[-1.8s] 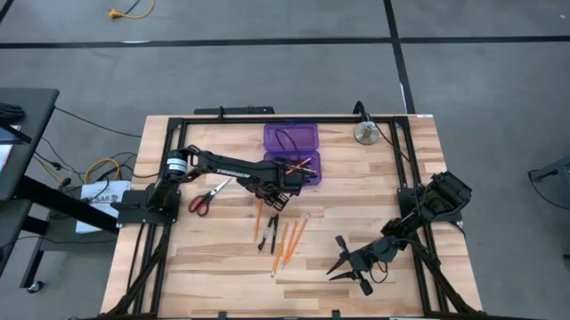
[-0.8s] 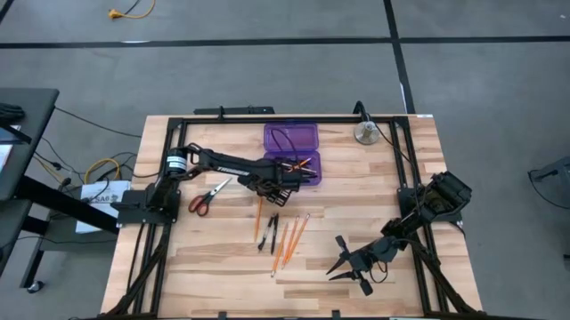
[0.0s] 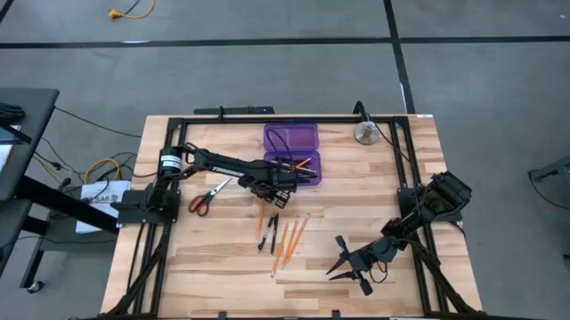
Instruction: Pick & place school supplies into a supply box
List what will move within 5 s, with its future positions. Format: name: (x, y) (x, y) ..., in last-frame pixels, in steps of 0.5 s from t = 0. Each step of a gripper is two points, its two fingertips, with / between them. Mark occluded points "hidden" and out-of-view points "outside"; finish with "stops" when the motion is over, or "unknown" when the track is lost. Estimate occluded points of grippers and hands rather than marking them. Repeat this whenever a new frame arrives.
orange pencil: (261, 217) (252, 217) (248, 221) (263, 197) (265, 179) (273, 162) (280, 163) (287, 165) (292, 166) stops
robot's left gripper: (260, 193)/(263, 194) (261, 196)/(262, 196) (262, 204)/(262, 204) (277, 182)/(277, 182) (287, 164)/(287, 164) (294, 151)/(294, 151) (316, 137)/(316, 137) (314, 147)/(314, 148) (312, 154)/(312, 155) (311, 153)/(312, 155) (309, 151)/(310, 153)
robot's right gripper: (329, 280)/(327, 275) (329, 280)/(327, 275) (329, 280)/(327, 275) (329, 279)/(327, 274) (325, 273)/(323, 268) (319, 264)/(318, 259) stops

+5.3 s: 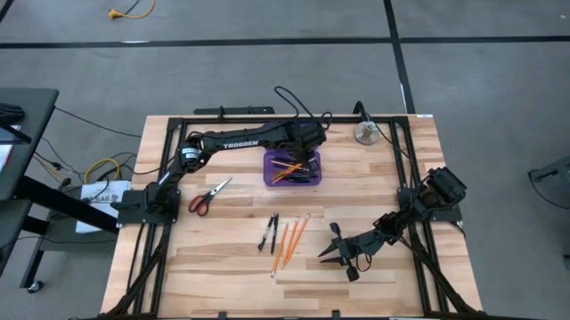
robot's left gripper: (308, 150)/(310, 154) (297, 158)/(300, 164) (286, 225)/(289, 236) (242, 257)/(245, 269) (226, 192)/(230, 201) (243, 184)/(246, 190) (245, 182)/(247, 188) (245, 211)/(244, 219) (211, 236)/(204, 244) (197, 219)/(191, 228) (202, 216)/(197, 225)
robot's right gripper: (320, 262)/(318, 257) (320, 262)/(318, 257) (318, 260)/(316, 255) (310, 263)/(308, 259) (290, 251)/(289, 246) (280, 218)/(279, 214) (285, 215)/(286, 212) (290, 223)/(292, 222) (296, 231)/(297, 231) (287, 225)/(289, 225) (296, 223)/(301, 224)

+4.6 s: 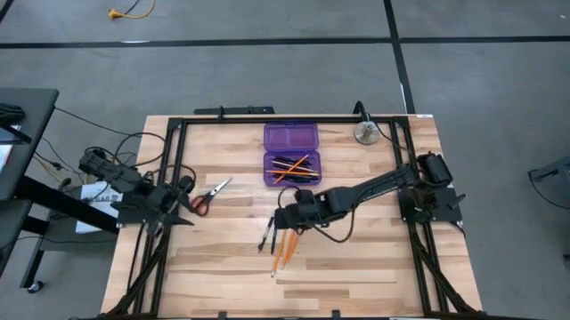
orange pencil: (297, 238) (297, 238) (297, 238) (297, 238) (297, 238) (297, 238) (304, 241) (312, 238) (313, 216) (308, 185) (300, 161)
robot's left gripper: (200, 216)/(195, 225) (202, 216)/(197, 225) (203, 217)/(197, 225) (203, 217)/(197, 225) (203, 217)/(197, 225) (203, 217)/(197, 225) (203, 217)/(197, 225) (203, 217)/(197, 225) (203, 217)/(197, 225) (204, 214)/(199, 222) (209, 202)/(206, 211)
robot's right gripper: (289, 225)/(291, 225) (298, 224)/(304, 224) (298, 224)/(308, 226) (303, 217)/(312, 219) (303, 218)/(312, 220) (308, 218)/(314, 219) (312, 216)/(314, 216) (313, 215)/(313, 215) (311, 201)/(311, 201) (296, 162)/(296, 162) (280, 135)/(280, 135)

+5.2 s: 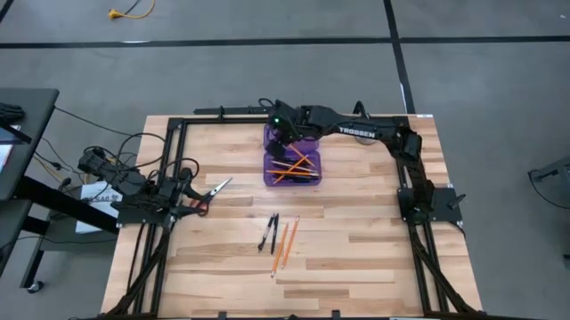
robot's left gripper: (209, 202)/(206, 211) (209, 202)/(206, 211) (209, 203)/(206, 211) (209, 204)/(205, 213) (206, 213)/(201, 221) (205, 213)/(200, 222) (205, 213)/(200, 222) (205, 214)/(200, 222) (205, 214)/(200, 222) (207, 216)/(202, 224) (209, 219)/(205, 227)
robot's right gripper: (278, 135)/(278, 135) (282, 151)/(282, 150) (280, 160)/(283, 155) (282, 183)/(288, 180) (290, 212)/(297, 210) (295, 225)/(302, 224) (290, 215)/(297, 215) (291, 215)/(298, 215) (291, 220)/(298, 219) (294, 222)/(300, 222) (297, 222)/(300, 221)

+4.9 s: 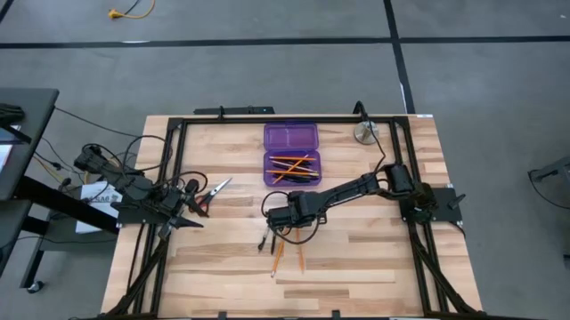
orange pencil: (299, 247) (301, 247) (313, 232) (313, 212) (318, 210) (319, 210) hidden hidden (319, 210) (320, 210) hidden
robot's right gripper: (296, 222)/(300, 221) (298, 219)/(299, 219) (307, 210)/(307, 210) (303, 182)/(303, 182) (303, 180)/(303, 180) (311, 194)/(311, 194) (338, 202)/(338, 202) (317, 212)/(322, 208) (318, 213)/(325, 209) (322, 212)/(323, 212) (309, 211)/(309, 211)

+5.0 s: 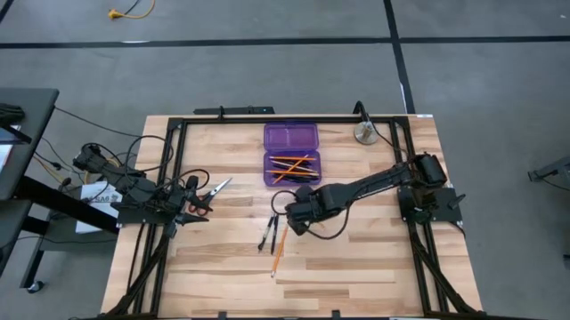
robot's right gripper: (309, 211)/(309, 211) (300, 171)/(300, 171) (295, 160)/(295, 160) (298, 168)/(298, 168) (313, 166)/(313, 166) (306, 169)/(308, 166) (304, 174)/(310, 165) (305, 173)/(310, 166) (306, 170)/(307, 169) (300, 172)/(300, 171) (296, 171)/(298, 167)

